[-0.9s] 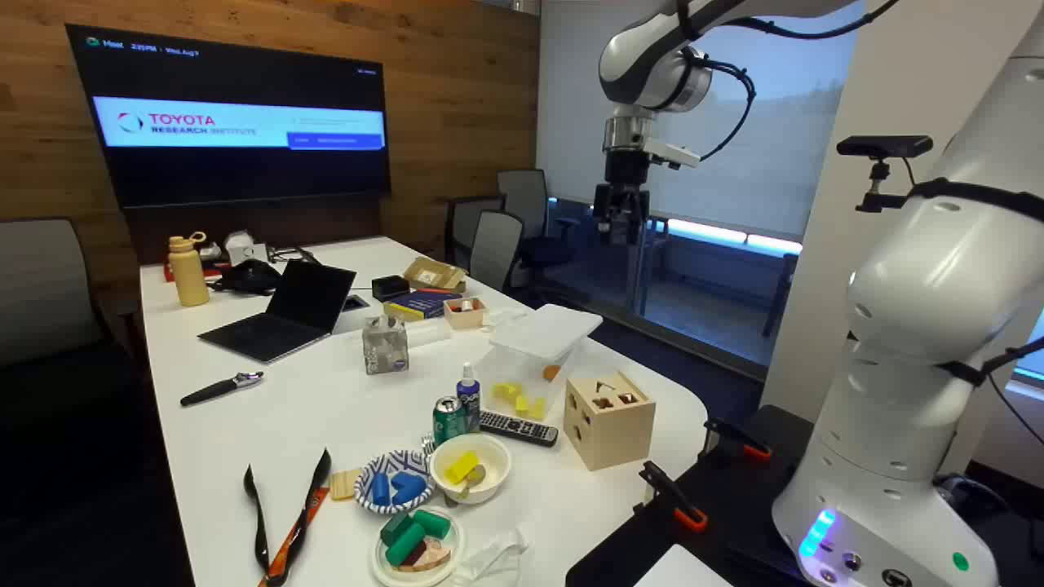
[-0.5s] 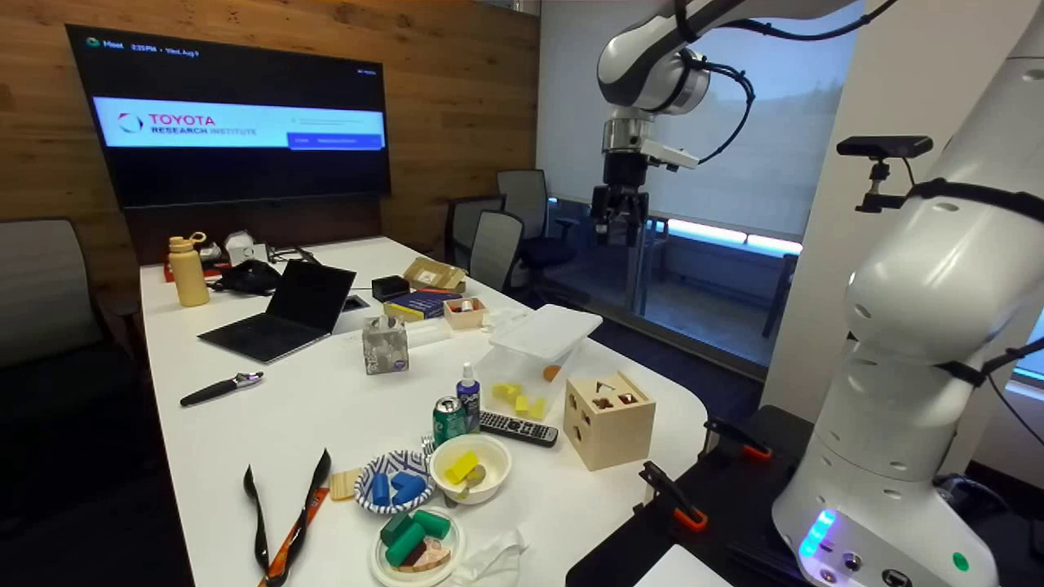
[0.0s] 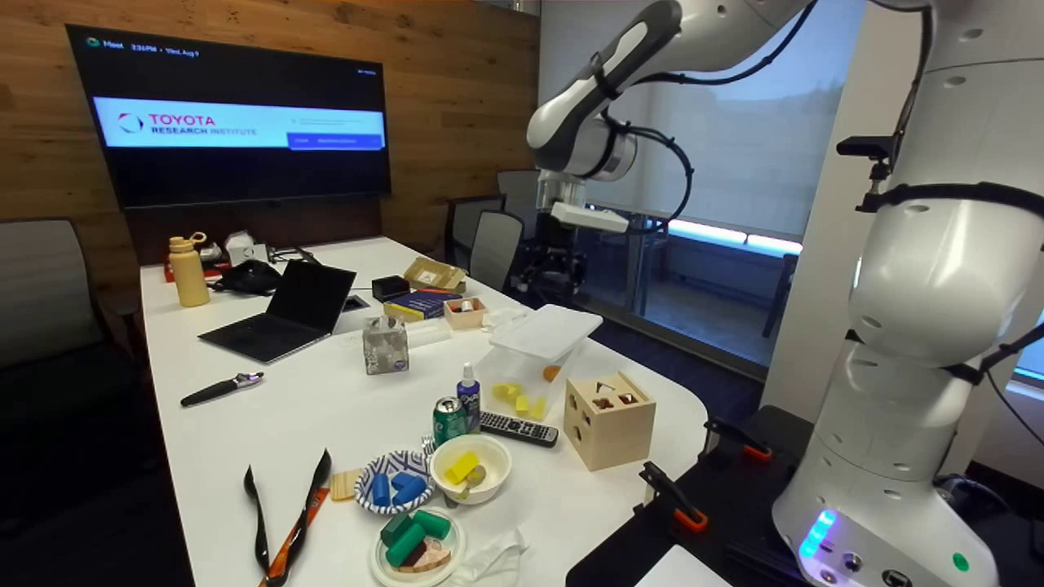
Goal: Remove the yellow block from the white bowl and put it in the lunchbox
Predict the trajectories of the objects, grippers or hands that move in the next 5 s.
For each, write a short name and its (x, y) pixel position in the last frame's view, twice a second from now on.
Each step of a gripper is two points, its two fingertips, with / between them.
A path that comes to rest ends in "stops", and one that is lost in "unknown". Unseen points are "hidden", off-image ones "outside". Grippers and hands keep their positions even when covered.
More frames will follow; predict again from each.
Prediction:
yellow block: (462, 466) (462, 466) (462, 466) (462, 466) (462, 466) (462, 466) (463, 467) (466, 468) (465, 450) (479, 406) (507, 364)
gripper: (565, 307)/(527, 305) (501, 400)/(452, 396) (501, 443)/(456, 433) (501, 457)/(458, 446) (495, 465)/(453, 453) (494, 467)/(452, 456) (488, 469)/(459, 461) (479, 472)/(464, 468) (476, 453)/(461, 449) (486, 409)/(472, 406) (516, 365)/(503, 362)

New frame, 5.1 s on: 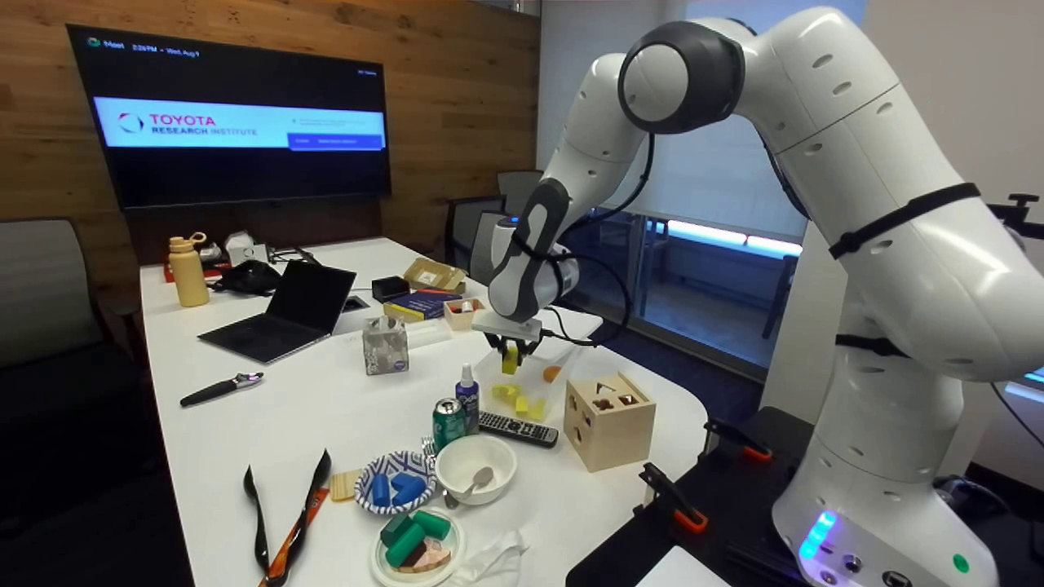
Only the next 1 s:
yellow block: (511, 359) (521, 377) (519, 387)

